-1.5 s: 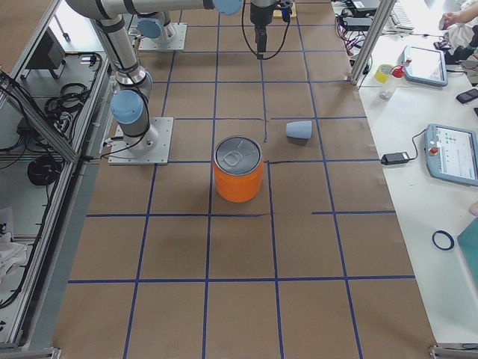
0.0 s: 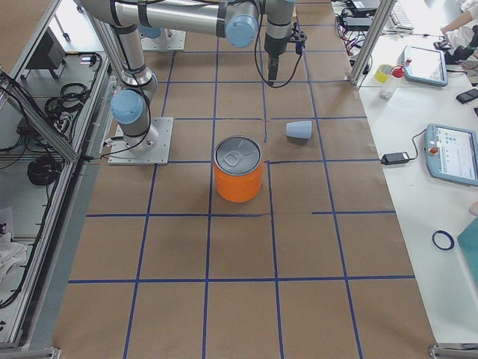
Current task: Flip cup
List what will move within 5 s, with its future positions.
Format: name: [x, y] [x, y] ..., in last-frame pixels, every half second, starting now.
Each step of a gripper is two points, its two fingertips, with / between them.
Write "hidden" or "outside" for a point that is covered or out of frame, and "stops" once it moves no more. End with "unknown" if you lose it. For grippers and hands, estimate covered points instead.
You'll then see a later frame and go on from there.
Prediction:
light blue cup: [299, 130] [299, 130] [299, 130] [299, 130] [299, 130] [299, 130] [301, 123] [299, 108] [291, 77] [284, 66] [280, 65]
robot's right gripper: [272, 69]/[271, 85] [288, 89]/[287, 104] [297, 111]/[295, 127] [298, 119]/[296, 134] [299, 123]/[297, 137] [300, 125]/[298, 140] [306, 126]/[307, 139] [307, 102]/[311, 114] [292, 68]/[303, 75] [278, 63]/[293, 64] [273, 65]/[287, 61]

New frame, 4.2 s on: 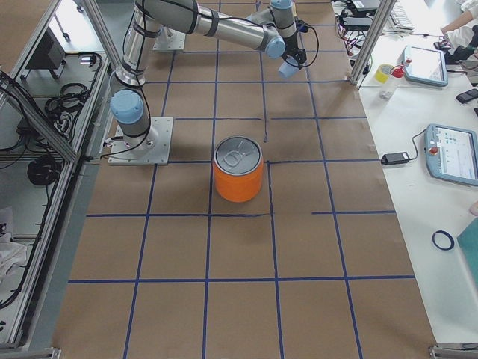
light blue cup: [288, 68] [282, 65] [278, 65] [275, 65] stops
robot's left gripper: outside outside outside outside outside outside outside outside/[264, 7] [271, 24]/[273, 28] [275, 44]/[278, 45] [275, 52]/[279, 53]
robot's right gripper: [288, 65]/[300, 69] [276, 64]/[291, 63] [270, 64]/[284, 60] [265, 65]/[279, 61] [265, 65]/[278, 61] [264, 63]/[280, 59] [267, 53]/[283, 49] [271, 58]/[286, 62] [273, 65]/[281, 78] [266, 56]/[272, 70] [268, 51]/[273, 66]

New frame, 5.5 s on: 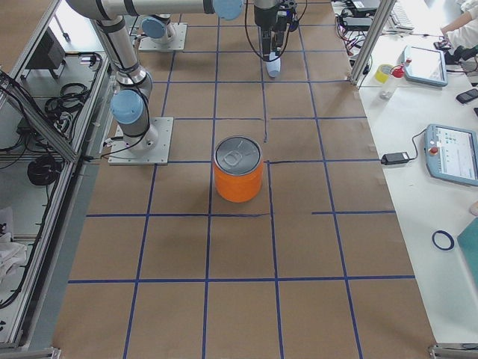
light blue cup: [273, 65] [274, 64] [282, 46] [292, 27] [291, 25] [289, 25] [287, 27] [285, 29] stops
robot's left gripper: [274, 58]/[278, 56] [276, 59]/[277, 58] [283, 45]/[283, 45] [291, 28]/[290, 29] [291, 28]/[291, 28] [287, 27]/[286, 28] [284, 27]/[284, 28] [283, 30]/[283, 30] [284, 26]/[284, 30] [280, 3]/[278, 12] outside

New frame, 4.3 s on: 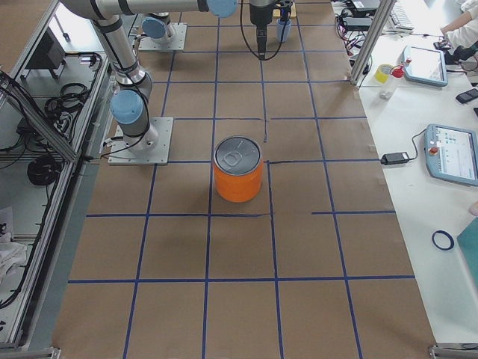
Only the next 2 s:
robot's left gripper: [284, 13]/[283, 22] outside outside stops

